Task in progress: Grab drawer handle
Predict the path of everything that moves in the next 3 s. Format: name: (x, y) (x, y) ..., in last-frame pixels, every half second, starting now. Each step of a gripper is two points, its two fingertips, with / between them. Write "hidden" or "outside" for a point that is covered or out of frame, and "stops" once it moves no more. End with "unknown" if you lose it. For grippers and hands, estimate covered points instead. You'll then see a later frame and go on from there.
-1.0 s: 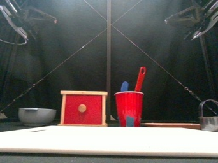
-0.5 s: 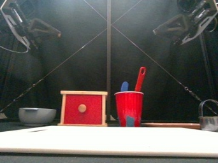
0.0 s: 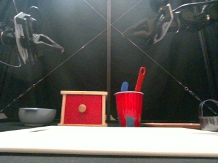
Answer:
left gripper: (63, 50)/(62, 51) (67, 66)/(65, 68) (70, 83)/(69, 84) (73, 92)/(71, 94) (78, 95)/(72, 103) (83, 98)/(74, 109) (87, 104)/(79, 115)
right gripper: (122, 34)/(123, 36) (104, 54)/(105, 56) (85, 74)/(86, 76) (74, 90)/(75, 91) stops

